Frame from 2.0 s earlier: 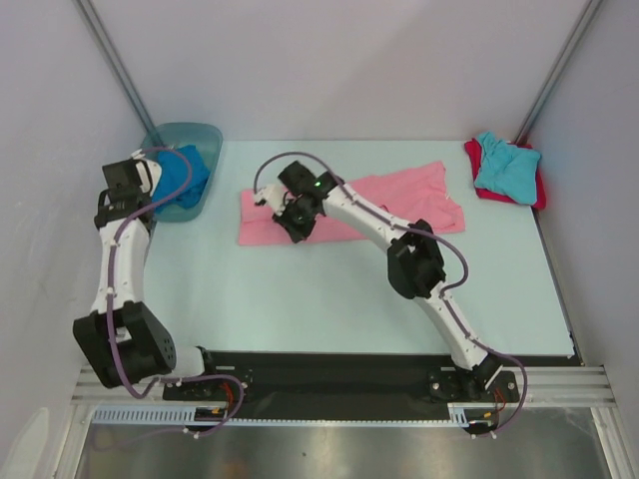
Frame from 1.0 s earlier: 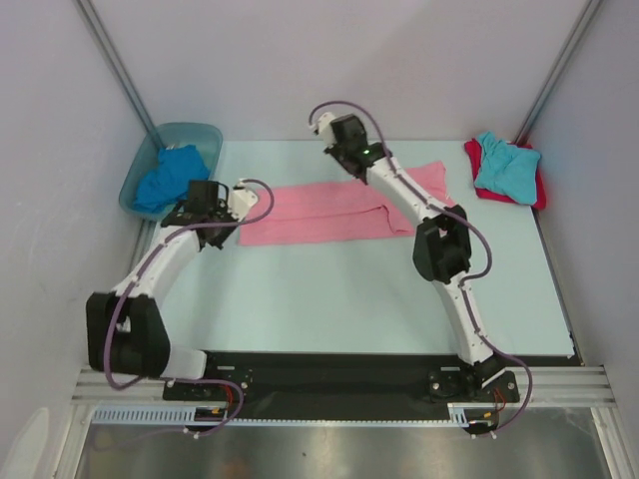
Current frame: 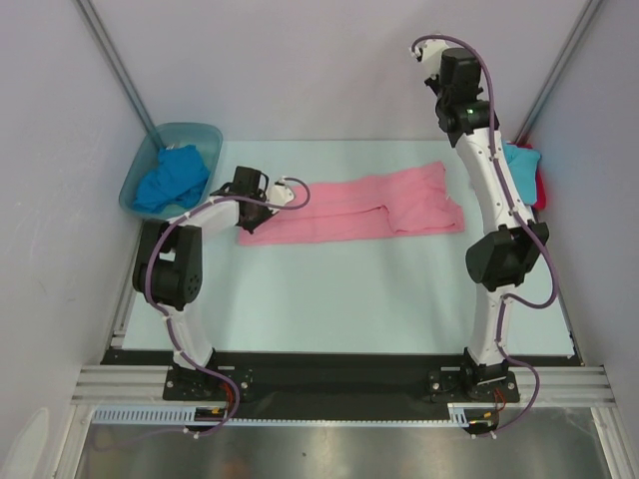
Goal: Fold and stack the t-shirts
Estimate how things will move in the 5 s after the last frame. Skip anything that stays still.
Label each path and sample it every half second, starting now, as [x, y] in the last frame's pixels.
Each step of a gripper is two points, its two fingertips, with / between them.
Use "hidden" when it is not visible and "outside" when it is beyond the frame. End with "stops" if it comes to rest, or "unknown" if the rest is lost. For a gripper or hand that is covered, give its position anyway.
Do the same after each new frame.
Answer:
robot's left gripper: [255, 224]/[255, 224] [253, 230]/[253, 230] [250, 236]/[250, 236] [250, 237]/[250, 237] [246, 267]/[246, 267] [252, 240]/[252, 240] [250, 251]/[250, 251] [248, 248]/[249, 251] [242, 237]/[244, 246] [240, 244]/[241, 257] [244, 248]/[245, 260]
robot's right gripper: [465, 86]/[465, 86] [465, 85]/[465, 85] [465, 84]/[465, 84] [468, 82]/[468, 82] [470, 73]/[470, 73] [474, 73]/[474, 73] [476, 73]/[476, 73] [476, 74]/[478, 73] [476, 71]/[479, 69] [471, 71]/[474, 68] [467, 73]/[470, 71]

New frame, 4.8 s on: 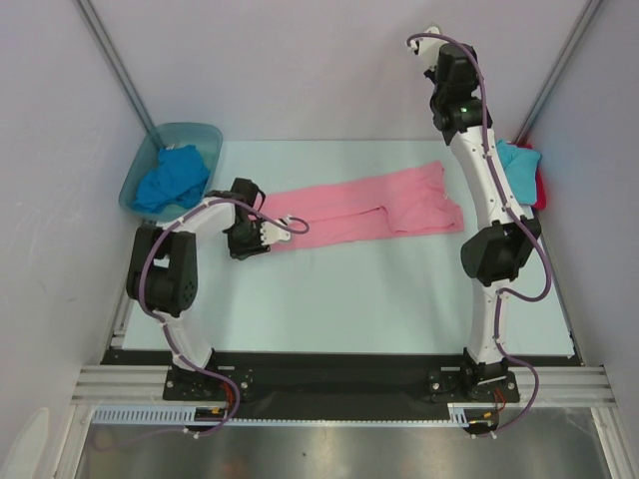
pink t-shirt: [360, 210] [360, 211] [361, 213] [362, 222] [362, 229] [359, 234] [356, 238] stops
robot's left gripper: [243, 247]/[244, 259] [246, 255]/[246, 255] [252, 263]/[252, 263] [270, 280]/[270, 280] [282, 300]/[282, 300] [307, 281]/[292, 308] [222, 214]/[239, 238] [200, 197]/[222, 221] [189, 197]/[212, 223] [187, 199]/[206, 228] [186, 197]/[204, 229]
robot's right gripper: [467, 73]/[471, 70] [467, 73]/[470, 71] [467, 73]/[470, 71] [463, 73]/[466, 71] [460, 76]/[463, 73] [430, 98]/[434, 94] [427, 136]/[435, 130] [415, 171]/[427, 165] [417, 162]/[431, 158] [412, 163]/[426, 160] [413, 169]/[426, 167]

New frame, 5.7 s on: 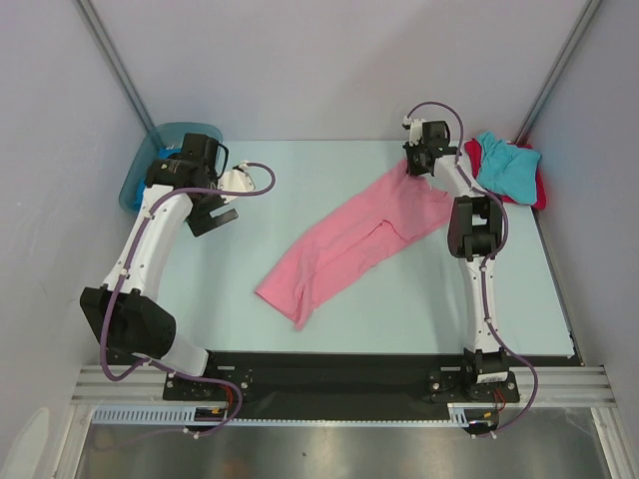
pink t-shirt: [355, 238] [350, 241] [342, 244] [338, 246] [336, 246] [336, 246] [336, 246] [336, 246] [336, 246] [334, 246] [338, 234]
robot's right gripper: [407, 172]/[407, 172] [395, 173]/[395, 173] [353, 183]/[353, 183] [329, 193]/[329, 193] [327, 192]/[342, 170] [373, 152]/[398, 140] [363, 207]/[363, 207] [366, 213]/[366, 213] [362, 211]/[362, 211] [361, 198]/[361, 198] [368, 170]/[368, 170]

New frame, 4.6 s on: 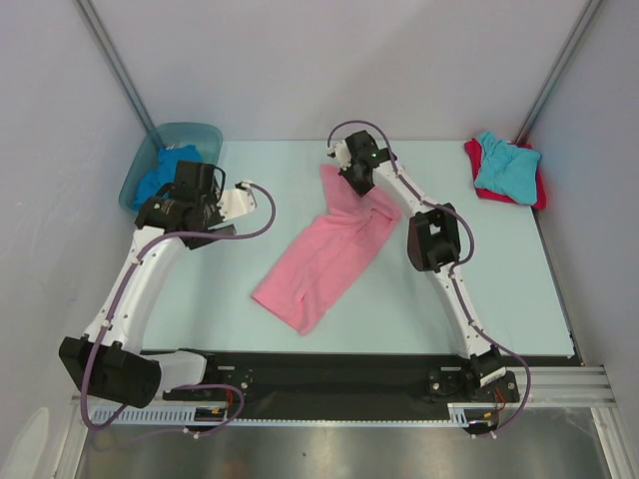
pink t-shirt: [332, 246] [340, 230] stops
robot's left gripper: [182, 196]/[196, 232] [180, 197]/[195, 233] [178, 204]/[194, 239] [181, 214]/[204, 242] [172, 203]/[200, 229] [152, 206]/[184, 230] [153, 212]/[184, 236] [155, 210]/[186, 234] [153, 204]/[185, 227] [146, 194]/[180, 218] [145, 186]/[179, 209]
robot's right gripper: [362, 193]/[362, 193] [370, 166]/[370, 166] [366, 161]/[378, 148] [325, 200]/[325, 200] [329, 253]/[329, 253] [320, 269]/[320, 269] [344, 293]/[339, 269] [336, 321]/[326, 299] [319, 337]/[309, 318] [318, 332]/[310, 315] [323, 324]/[320, 318]

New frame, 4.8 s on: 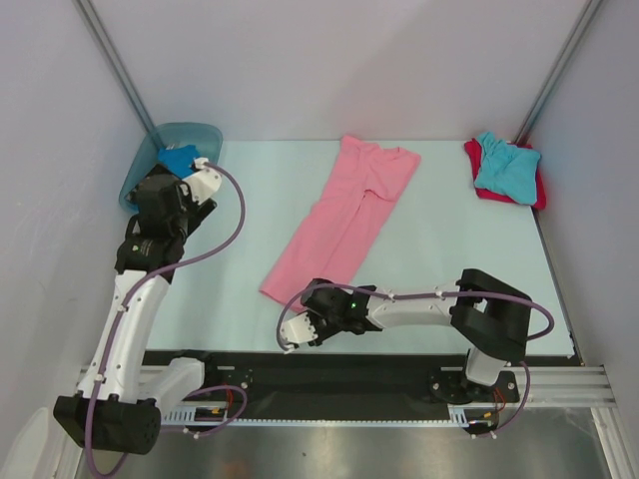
pink t-shirt: [340, 228] [340, 228] [350, 234] [358, 239] [361, 242] stops
robot's left gripper: [144, 186]/[179, 210] [144, 181]/[178, 205] [141, 171]/[176, 194] [137, 148]/[173, 173] [136, 156]/[172, 181] [146, 189]/[180, 213] [151, 201]/[184, 225] [153, 204]/[184, 229] [162, 214]/[197, 235] [181, 244]/[213, 261] [184, 246]/[218, 261]
robot's right gripper: [323, 325]/[319, 316] [322, 320]/[322, 320] [347, 324]/[347, 324] [373, 338]/[373, 338] [364, 338]/[358, 321] [331, 323]/[332, 308] [341, 325]/[342, 308] [350, 341]/[351, 324] [343, 333]/[345, 315] [336, 349]/[335, 332] [343, 344]/[341, 328]

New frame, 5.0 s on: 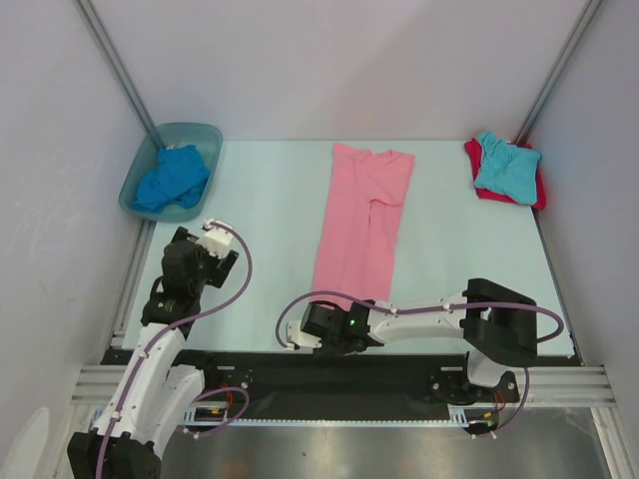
pink t-shirt: [361, 242] [361, 242] [362, 241] [362, 240] [362, 238] [362, 234] [363, 225] [364, 209] [364, 206] stops
robot's right gripper: [343, 344]/[341, 328] [340, 342]/[339, 328] [340, 338]/[339, 326] [348, 331]/[348, 330] [352, 324]/[352, 324] [345, 311]/[345, 311] [343, 284]/[343, 284] [358, 236]/[358, 236] [356, 225]/[356, 225] [361, 213]/[361, 213] [360, 204]/[360, 204]

